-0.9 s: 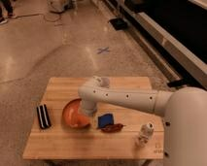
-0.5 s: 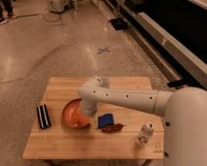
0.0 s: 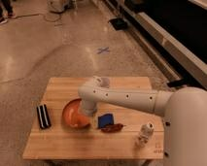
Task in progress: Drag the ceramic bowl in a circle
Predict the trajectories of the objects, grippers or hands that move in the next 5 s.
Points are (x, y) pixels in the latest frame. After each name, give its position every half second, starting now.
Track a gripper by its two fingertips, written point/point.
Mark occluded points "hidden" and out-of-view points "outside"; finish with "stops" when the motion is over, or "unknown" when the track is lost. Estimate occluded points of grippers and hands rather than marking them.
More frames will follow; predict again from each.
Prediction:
orange ceramic bowl: (77, 113) (77, 113) (77, 113) (77, 113) (78, 113) (85, 107) (78, 110) (67, 115) (66, 122) (79, 119) (79, 110)
robot's right gripper: (92, 127)/(77, 113) (92, 127)/(77, 113) (92, 127)/(77, 113) (92, 127)/(79, 117) (89, 123)/(86, 120) (96, 115)/(95, 115) (87, 113)/(86, 113) (73, 117)/(72, 116) (79, 128)/(77, 128) (95, 127)/(93, 126) (93, 116)/(92, 116)

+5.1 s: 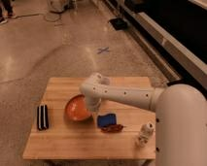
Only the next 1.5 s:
orange ceramic bowl: (79, 108) (63, 110) (64, 120) (79, 119)
robot's right gripper: (90, 115)/(89, 114) (76, 116)/(74, 116) (78, 126)/(77, 125) (92, 126)/(91, 125)

